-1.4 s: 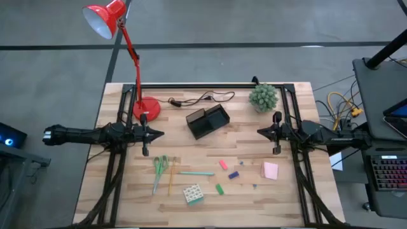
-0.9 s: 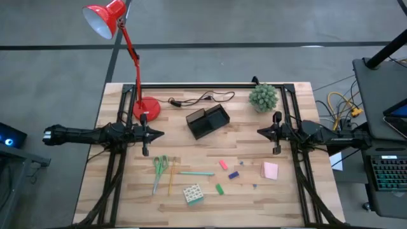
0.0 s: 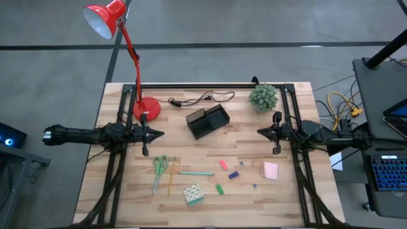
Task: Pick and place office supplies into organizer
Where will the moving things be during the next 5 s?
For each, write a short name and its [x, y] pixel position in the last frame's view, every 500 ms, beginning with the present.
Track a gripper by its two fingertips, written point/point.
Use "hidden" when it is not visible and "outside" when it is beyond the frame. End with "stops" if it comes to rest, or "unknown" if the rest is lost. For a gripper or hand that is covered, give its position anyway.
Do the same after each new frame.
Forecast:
robot's left gripper: [164, 134]/[164, 134] [164, 134]/[164, 134] [164, 134]/[164, 134] [164, 134]/[164, 134] [164, 134]/[164, 134] [164, 134]/[164, 134] [164, 134]/[164, 134] [163, 132]/[163, 132] [159, 124]/[160, 131] stops
robot's right gripper: [257, 131]/[257, 131] [257, 131]/[257, 131] [257, 131]/[257, 131] [257, 131]/[257, 131] [257, 131]/[257, 131] [257, 131]/[257, 131] [258, 129]/[258, 129] [257, 131]/[257, 128] [253, 134]/[252, 125] [242, 140]/[244, 133] [248, 149]/[254, 145]

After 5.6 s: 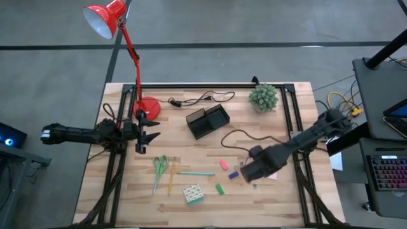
pink sticky note pad: [270, 170] hidden hidden hidden hidden hidden hidden hidden [258, 163] [249, 152] [236, 127]
robot's right gripper: [257, 174]/[265, 170] [260, 176]/[268, 175] [260, 175]/[268, 174] [262, 173]/[269, 172] [263, 173]/[269, 172] [265, 174]/[265, 174] [265, 176]/[265, 176] [266, 175]/[266, 175] [255, 169]/[255, 169] [243, 159]/[243, 159] [230, 133]/[230, 133]

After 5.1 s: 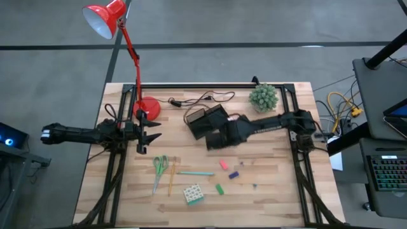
pink sticky note pad: [233, 122] hidden hidden hidden hidden [217, 119] stops
robot's left gripper: [161, 125]/[161, 133] [161, 125]/[161, 133] [161, 125]/[161, 133] [161, 125]/[161, 134] [161, 125]/[161, 134] [157, 121]/[158, 130] [154, 119]/[154, 128] stops
robot's right gripper: [227, 128]/[227, 128] [217, 113]/[217, 113] [217, 115]/[217, 115] [217, 111]/[217, 111] [212, 131]/[215, 126] [222, 148]/[224, 141] [236, 154]/[241, 150] [238, 161]/[244, 156] [237, 164]/[244, 159] stops

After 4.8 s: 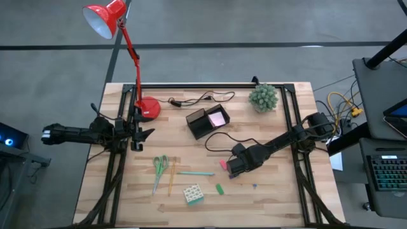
robot's right gripper: [239, 164]/[245, 159] [240, 163]/[242, 162] [240, 163]/[242, 162] [235, 160]/[236, 159] [214, 143]/[215, 141] [204, 129]/[205, 127] [204, 127]/[205, 126] [203, 127]/[205, 125] [202, 131]/[205, 126] [217, 155]/[220, 149] [241, 175]/[246, 172]

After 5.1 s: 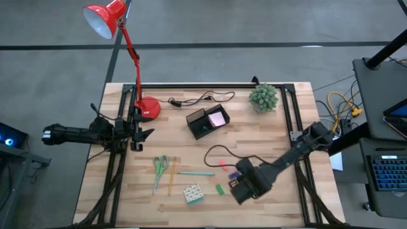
robot's right gripper: [243, 179]/[249, 176] [251, 188]/[260, 188] [251, 183]/[259, 182] [251, 184]/[258, 183] [251, 185]/[257, 185] [253, 186]/[255, 186] [253, 186]/[255, 186] [250, 183]/[252, 183] [238, 176]/[240, 175] [220, 153]/[221, 152] [203, 128]/[204, 127]

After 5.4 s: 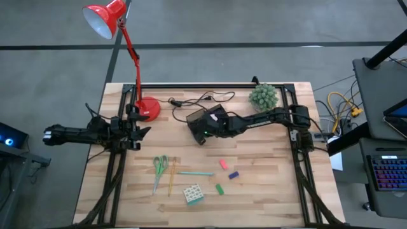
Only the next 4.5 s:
robot's right gripper: [201, 127]/[202, 125] [202, 126]/[203, 125] [201, 127]/[204, 124] [197, 141]/[200, 137] [216, 167]/[221, 162] [220, 168]/[227, 162] [221, 169]/[227, 163] [222, 168]/[225, 164] stops

